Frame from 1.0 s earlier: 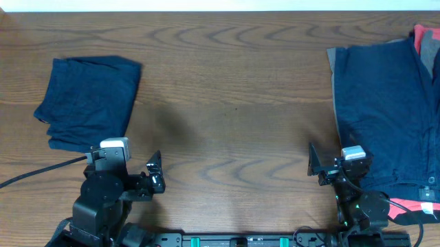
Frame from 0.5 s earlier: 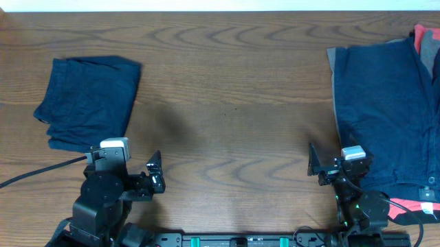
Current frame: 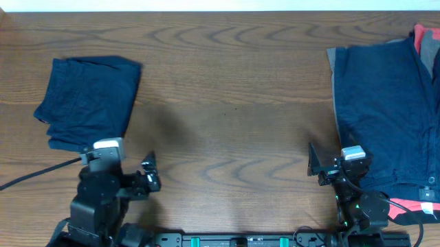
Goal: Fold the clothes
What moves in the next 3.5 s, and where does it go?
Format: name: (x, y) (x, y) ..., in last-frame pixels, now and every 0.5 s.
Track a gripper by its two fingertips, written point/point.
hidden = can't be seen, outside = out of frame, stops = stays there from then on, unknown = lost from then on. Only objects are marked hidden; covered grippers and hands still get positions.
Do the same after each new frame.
robot's left gripper: (112, 156)/(153, 152) (80, 154)/(124, 143) (81, 135)/(124, 125) (99, 134)/(139, 129) (113, 141)/(150, 138) stops

